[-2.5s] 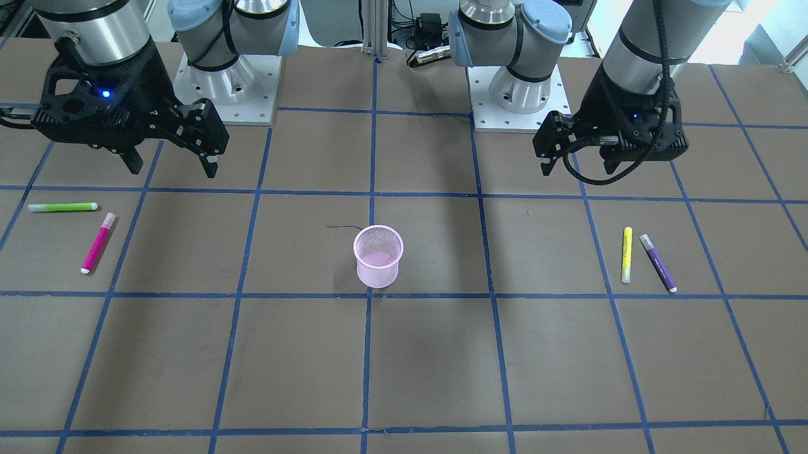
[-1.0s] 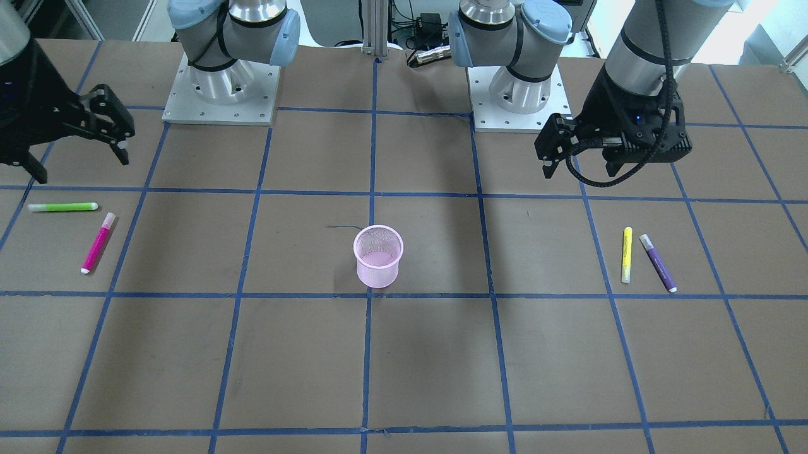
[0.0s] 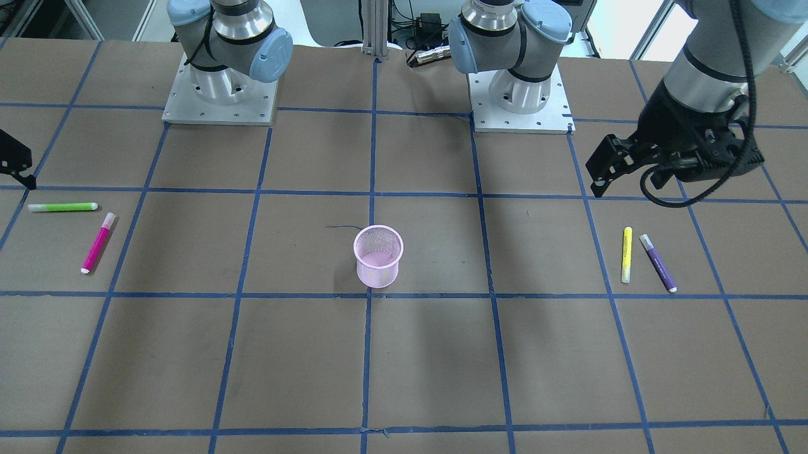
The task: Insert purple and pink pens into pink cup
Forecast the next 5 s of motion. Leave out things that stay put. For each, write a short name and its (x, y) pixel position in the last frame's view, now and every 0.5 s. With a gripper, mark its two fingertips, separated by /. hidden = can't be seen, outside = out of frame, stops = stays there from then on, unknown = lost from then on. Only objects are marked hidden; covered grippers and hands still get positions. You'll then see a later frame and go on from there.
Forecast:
pink pen: (98, 243) (98, 243) (98, 243) (98, 243) (102, 243) (125, 242) (147, 241) (199, 236) (294, 224) (346, 224) (354, 236)
purple pen: (658, 264) (658, 264) (658, 264) (658, 264) (657, 264) (655, 263) (652, 263) (659, 262) (679, 260) (689, 259) (689, 258)
yellow pen: (626, 255) (626, 255) (626, 255) (626, 255) (626, 255) (622, 254) (618, 254) (614, 253) (609, 253) stops
robot's left gripper: (650, 186)/(595, 193) (724, 204)/(681, 220) (728, 241)/(691, 256) (710, 269)/(675, 282) (691, 278)/(659, 290) (678, 283)/(656, 291) (675, 283)/(657, 289) (664, 283)/(658, 285) (682, 283)/(675, 285) (730, 282)/(723, 285) (739, 288)/(730, 291)
robot's right gripper: (30, 185)/outside (58, 231)/(6, 231) (89, 252)/(49, 242) (105, 261)/(72, 252) (103, 262)/(81, 255) (93, 262)/(86, 259) (113, 265)/(106, 261) (184, 254)/(177, 247) (288, 234)/(282, 227) (335, 235)/(329, 228) (332, 249)/(329, 241)

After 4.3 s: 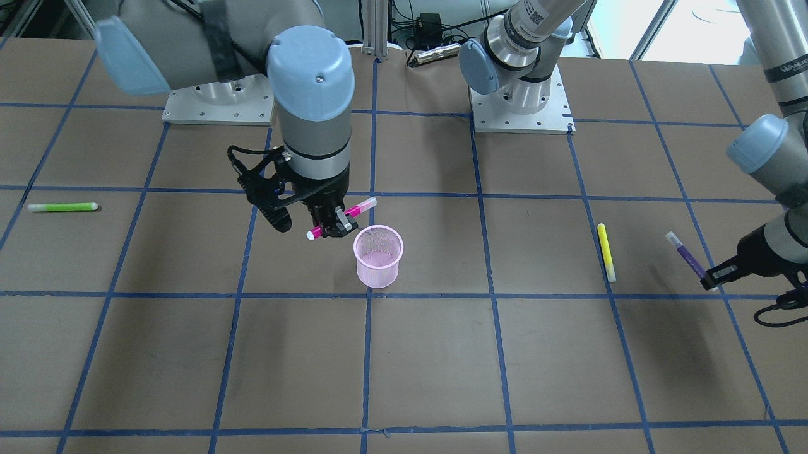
pink pen: (342, 218) (350, 230) (359, 242) (366, 252) (373, 256) (379, 260) stops
purple pen: (689, 260) (689, 258) (689, 257) (680, 258) (645, 264) (610, 271) (545, 264) (472, 254) (419, 249) (410, 256) (400, 262)
robot's left gripper: (707, 283)/(700, 286) (743, 282)/(735, 284) (724, 292)/(715, 294) (708, 280)/(698, 283) (673, 284)/(663, 287) (642, 296)/(631, 299) (561, 288)/(551, 292) (467, 268)/(457, 272) (437, 267)/(428, 271) (427, 278)/(419, 283) (417, 279)/(408, 283)
robot's right gripper: (325, 231)/(319, 224) (331, 242)/(327, 234) (335, 253)/(333, 245) (351, 253)/(349, 245) (348, 252)/(345, 242) (336, 264)/(322, 222) (241, 227)/(215, 177) (203, 176)/(154, 137) (220, 175)/(153, 165) (204, 191)/(134, 186) (214, 193)/(147, 185)

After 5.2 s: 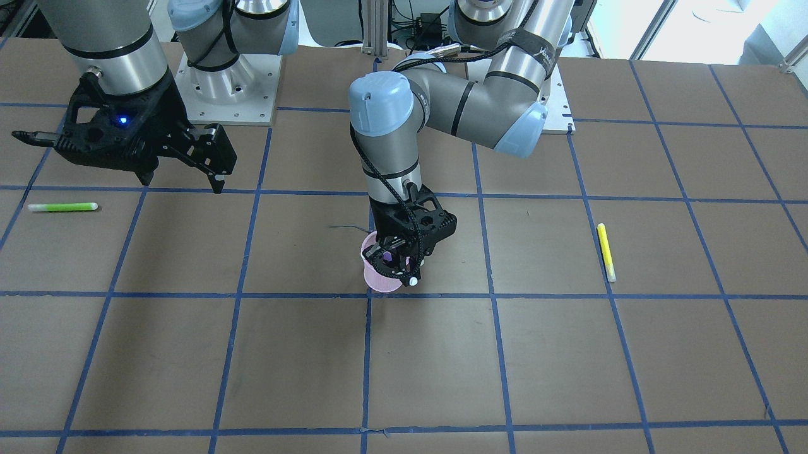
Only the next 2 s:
robot's left gripper: (414, 278)/(406, 282) (424, 261)/(387, 280) (465, 264)/(416, 285) (545, 240)/(490, 257) (568, 201)/(507, 201)

